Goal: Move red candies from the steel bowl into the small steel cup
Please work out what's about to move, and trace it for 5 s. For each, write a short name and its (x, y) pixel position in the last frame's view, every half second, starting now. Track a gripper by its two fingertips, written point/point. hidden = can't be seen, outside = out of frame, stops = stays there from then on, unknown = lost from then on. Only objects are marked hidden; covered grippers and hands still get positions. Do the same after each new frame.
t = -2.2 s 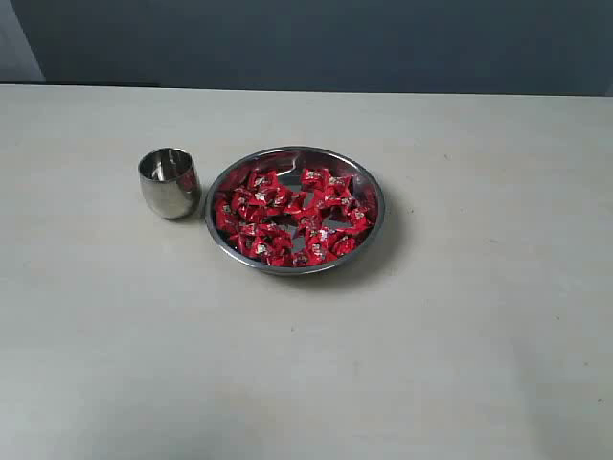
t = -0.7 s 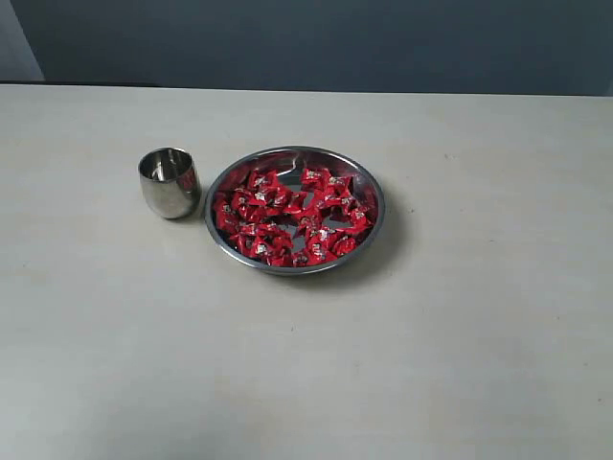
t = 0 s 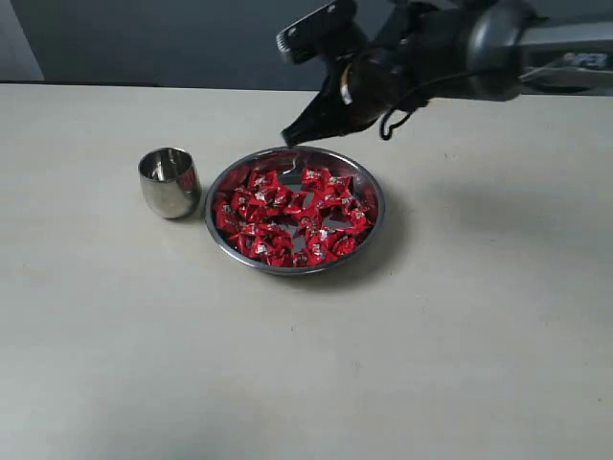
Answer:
red wrapped candy: (261, 197) (261, 197) (261, 197) (256, 201) (259, 204) (262, 195) (262, 195) (262, 195) (256, 182) (230, 151) (186, 132)
robot's right gripper: (336, 118)/(336, 118) (254, 159)/(276, 147) (256, 194)/(277, 182) (259, 206)/(280, 195) (268, 212)/(288, 199) (272, 178)/(272, 178) (252, 190)/(274, 179) (249, 200)/(274, 188) (262, 199)/(264, 198) (234, 144)/(235, 144) (161, 113)/(162, 113)

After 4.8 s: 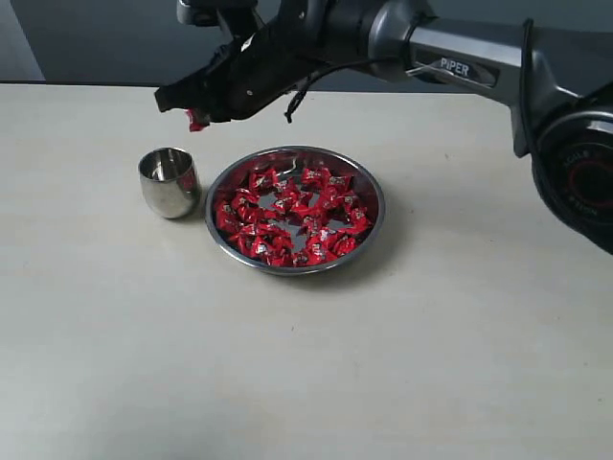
red wrapped candy: (196, 119) (170, 151) (164, 163) (161, 171) stops
robot's right gripper: (187, 118)/(188, 118) (165, 143)/(166, 143) (156, 155)/(181, 148) (248, 160)/(271, 152) (272, 196)/(293, 186) (281, 193)/(296, 185) (279, 193)/(294, 186) (282, 213)/(310, 199) (288, 219)/(313, 206) (300, 223)/(324, 209) (293, 218)/(318, 205)

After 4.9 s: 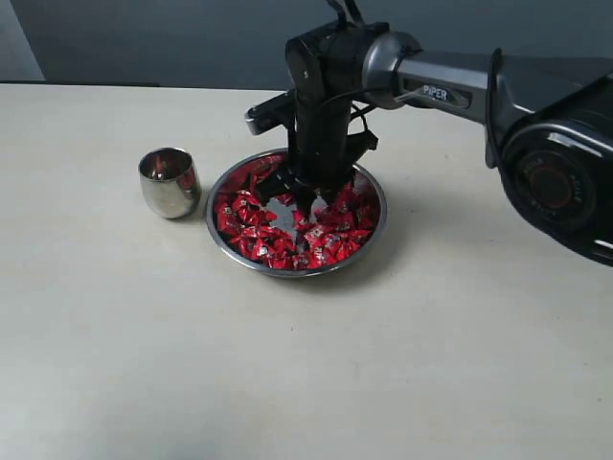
red wrapped candy: (281, 243) (281, 243) (281, 243) (281, 243) (281, 243) (281, 243) (281, 243) (281, 243) (278, 244) (260, 218) (207, 155)
robot's right gripper: (299, 217)/(324, 204) (281, 228)/(306, 216) (288, 227)/(300, 222) (205, 137)/(218, 134) (160, 145)/(174, 141) (153, 157)/(177, 150) (259, 229)/(278, 216) (266, 242)/(285, 228) (270, 259)/(288, 246) (269, 235)/(270, 235) (209, 160)/(210, 159)

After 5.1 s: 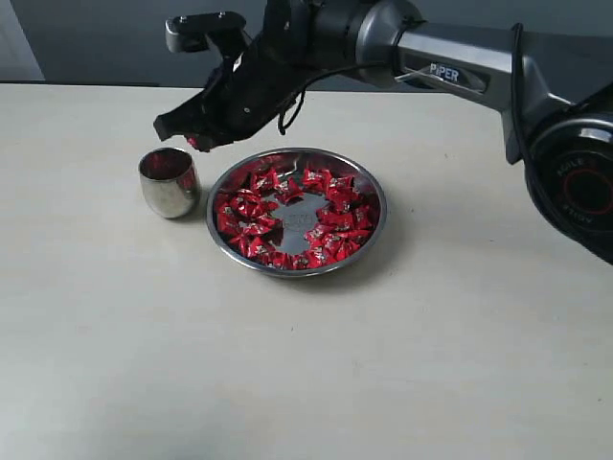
red wrapped candy: (266, 224) (266, 224) (266, 224) (266, 224) (266, 224) (266, 224) (222, 183) (177, 142) hidden hidden hidden
robot's right gripper: (194, 145)/(196, 144) (152, 139)/(153, 139) (143, 157)/(170, 148) (224, 177)/(251, 165) (245, 219)/(270, 206) (251, 234)/(275, 221) (259, 205)/(260, 204) (163, 125)/(164, 125) (152, 151)/(171, 147) (170, 155)/(196, 147) (238, 194)/(261, 183)

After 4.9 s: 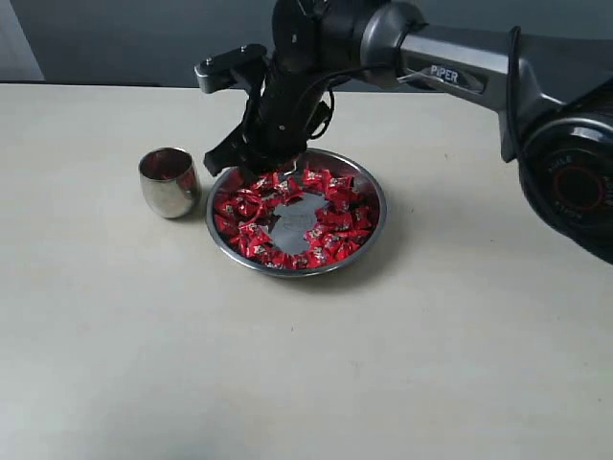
red wrapped candy: (251, 209) (251, 209) (251, 209) (251, 207) (231, 150) (169, 137) (178, 162) (181, 172) stops
robot's right gripper: (235, 185)/(259, 174) (242, 216)/(265, 205) (243, 216)/(265, 205) (260, 214)/(261, 213) (231, 156)/(232, 156) (161, 144)/(170, 141) (218, 185)/(239, 175) (229, 204)/(249, 194) (237, 208)/(257, 198) (238, 205)/(258, 196) (250, 203)/(250, 203)

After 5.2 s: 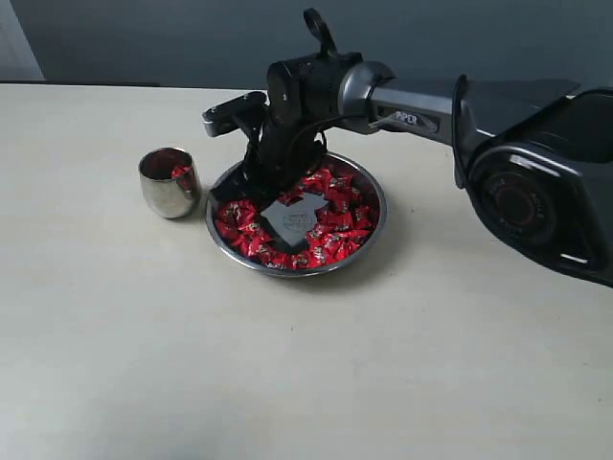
red wrapped candy: (244, 206) (217, 151) (199, 136) (188, 149) (177, 162) stops
red wrapped candy: (249, 231) (249, 231) (249, 231) (249, 231) (249, 231) (249, 231) (249, 234) (243, 224) (229, 191) (222, 177) (239, 190)
robot's right gripper: (253, 209)/(254, 209) (242, 164)/(242, 163) (165, 126)/(165, 126) (168, 152)/(172, 151) (178, 169)/(201, 160) (233, 224)/(254, 212) (242, 248)/(262, 236) (257, 240)/(257, 240) (241, 192)/(241, 192) (224, 184)/(224, 184) (243, 203)/(243, 203)

